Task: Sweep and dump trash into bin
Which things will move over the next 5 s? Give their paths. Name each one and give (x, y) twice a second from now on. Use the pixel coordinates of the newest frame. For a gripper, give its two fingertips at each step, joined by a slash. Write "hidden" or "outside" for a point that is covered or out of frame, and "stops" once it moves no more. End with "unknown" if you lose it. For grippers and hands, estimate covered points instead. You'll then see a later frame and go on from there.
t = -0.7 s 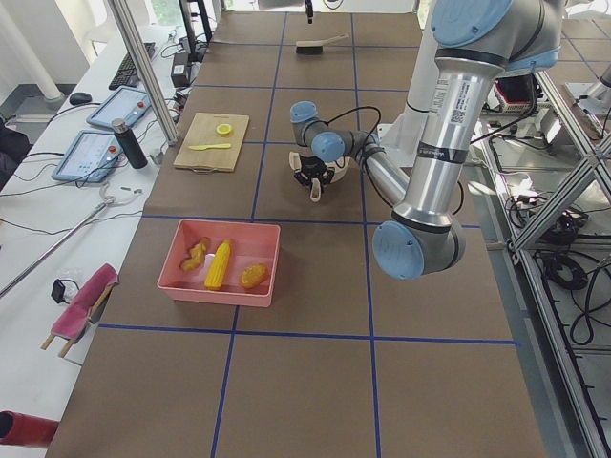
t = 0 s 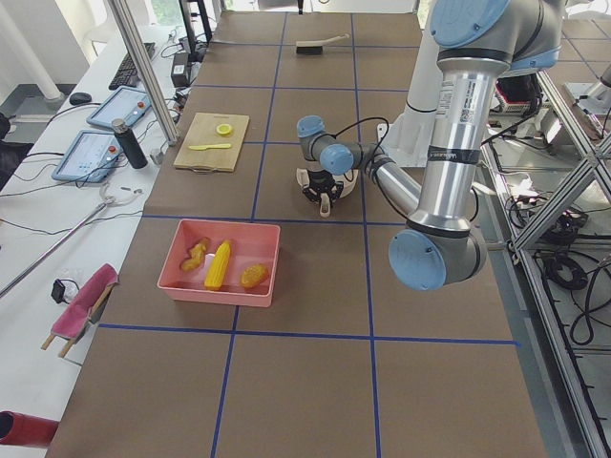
robot's left gripper: (327, 207)/(328, 207) (328, 210)/(331, 210) (313, 206)/(338, 204) (300, 195)/(324, 185) (273, 216)/(291, 196) (266, 266)/(273, 237) (281, 321)/(279, 286) (276, 344)/(274, 308) (254, 348)/(253, 312) (253, 339)/(247, 305) (252, 346)/(249, 312)

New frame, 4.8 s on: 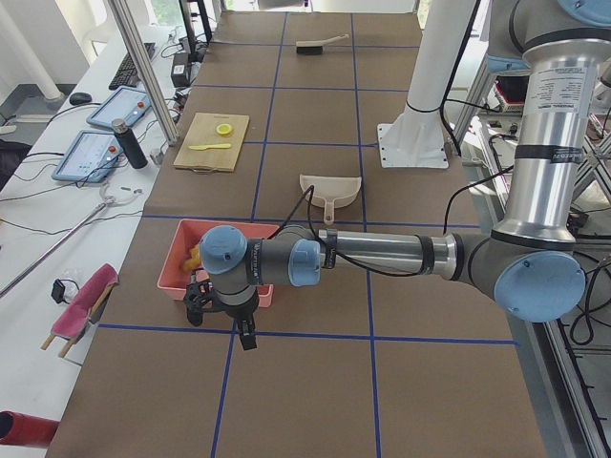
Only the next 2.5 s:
robot's left gripper: (252, 343)/(247, 309) (257, 353)/(254, 318) (260, 353)/(257, 318) (258, 350)/(256, 315) (257, 346)/(255, 312) (256, 345)/(255, 310)

